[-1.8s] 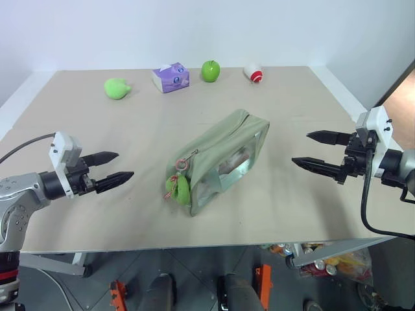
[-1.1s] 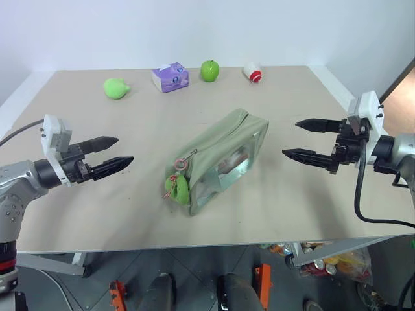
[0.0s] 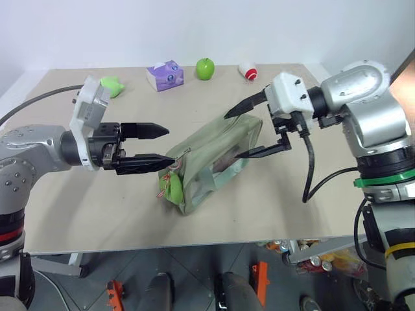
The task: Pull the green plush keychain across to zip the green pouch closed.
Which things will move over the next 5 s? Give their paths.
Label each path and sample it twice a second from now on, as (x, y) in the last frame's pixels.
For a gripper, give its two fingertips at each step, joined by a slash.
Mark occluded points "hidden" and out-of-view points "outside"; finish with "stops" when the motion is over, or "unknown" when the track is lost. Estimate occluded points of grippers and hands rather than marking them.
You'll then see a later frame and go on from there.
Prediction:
green zippered pouch: (211, 159) (211, 159) (208, 140) (209, 139) (228, 137) (222, 138) (219, 144) (215, 149) (215, 148) stops
green plush keychain: (172, 187) (172, 187) (157, 146) (145, 135) (169, 123) (167, 120) (162, 130) (156, 137) (154, 140) stops
left gripper: (170, 132)/(176, 161) (161, 133)/(171, 160) (158, 128)/(170, 156) (158, 121)/(171, 148) (124, 133)/(137, 157) (138, 137)/(152, 162) (143, 134)/(156, 158) (146, 128)/(158, 152) (150, 133)/(161, 156) (145, 134)/(156, 155) (140, 140)/(153, 157)
right gripper: (224, 118)/(234, 157) (220, 141)/(224, 156) (224, 113)/(219, 130) (219, 113)/(213, 127) (232, 119)/(226, 130) (225, 128)/(219, 139) (227, 135)/(219, 147) (224, 137)/(217, 154) (259, 105)/(263, 130) (290, 120)/(286, 138) (279, 128)/(276, 141)

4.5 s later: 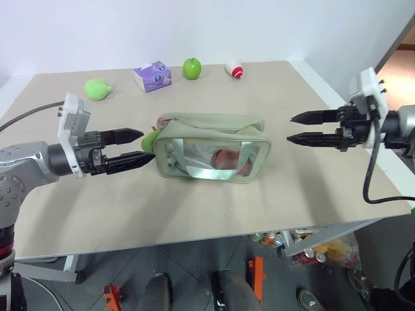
green zippered pouch: (212, 148) (212, 148) (212, 148) (212, 148) (212, 148) (212, 148) (212, 148) (210, 148) (205, 150) (200, 155) (200, 155)
green plush keychain: (152, 140) (152, 140) (152, 140) (152, 140) (152, 140) (152, 140) (152, 139) (148, 135) (140, 135) (132, 139) (131, 138)
left gripper: (145, 134)/(156, 155) (140, 140)/(153, 157) (135, 145)/(150, 158) (134, 147)/(151, 157) (138, 146)/(152, 155) (143, 145)/(153, 152) (149, 142)/(155, 148) (154, 137)/(157, 140) (146, 134)/(149, 136) (139, 129)/(142, 131) (138, 129)/(140, 131)
right gripper: (290, 120)/(286, 138) (279, 128)/(276, 141) (269, 136)/(266, 144) (260, 143)/(257, 147) (260, 144)/(257, 148) (260, 144)/(257, 148) (260, 145)/(257, 149) (259, 147)/(256, 151) (255, 147)/(252, 151) stops

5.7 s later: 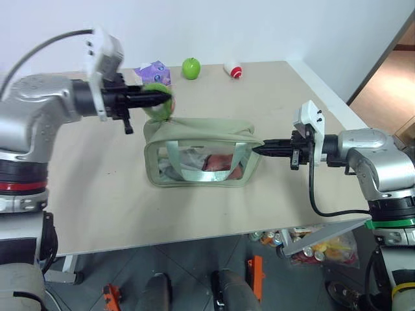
green plush keychain: (158, 102) (200, 126) (231, 112) (195, 117) (193, 119) (193, 119) (193, 119) (193, 119) (193, 119) (197, 120) (199, 122)
left gripper: (169, 94)/(172, 97) (209, 126)/(213, 132) (240, 112)/(244, 117) (208, 92)/(213, 111) (143, 111)/(149, 130) (140, 147)/(148, 162) (148, 154)/(151, 158) (151, 153)/(152, 155) (152, 154)/(154, 155) stops
right gripper: (255, 146)/(252, 150) (257, 146)/(254, 150) (257, 147)/(254, 151) (253, 147)/(250, 151) (249, 146)/(246, 150) (247, 146)/(244, 150) (248, 146)/(245, 150) (252, 143)/(245, 155) (292, 81)/(281, 106) (225, 85)/(213, 103) (222, 108)/(217, 124)

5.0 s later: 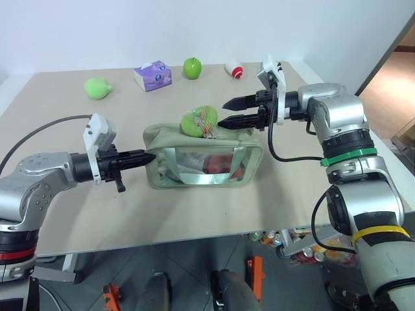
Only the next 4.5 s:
green zippered pouch: (202, 155) (202, 155) (202, 155) (204, 155) (211, 155) (211, 156) (211, 158) (209, 159) (207, 158) (206, 155)
green plush keychain: (199, 122) (200, 122) (200, 122) (204, 111) (258, 113) (295, 117) (270, 167) (266, 172) (274, 159) (268, 161)
left gripper: (154, 155)/(156, 157) (155, 155)/(157, 157) (156, 155)/(158, 157) (157, 157)/(159, 159) (161, 160)/(163, 163) (163, 161)/(165, 163) (163, 162)/(165, 164) (161, 163)/(163, 165) (159, 163)/(161, 165) (147, 154)/(160, 171)
right gripper: (222, 108)/(217, 124) (216, 110)/(214, 126) (206, 111)/(202, 128) (209, 107)/(207, 111) (265, 112)/(263, 115) (302, 117)/(300, 121) (268, 164)/(267, 168) (267, 168)/(265, 173) (274, 159)/(271, 163) (272, 149)/(266, 173)

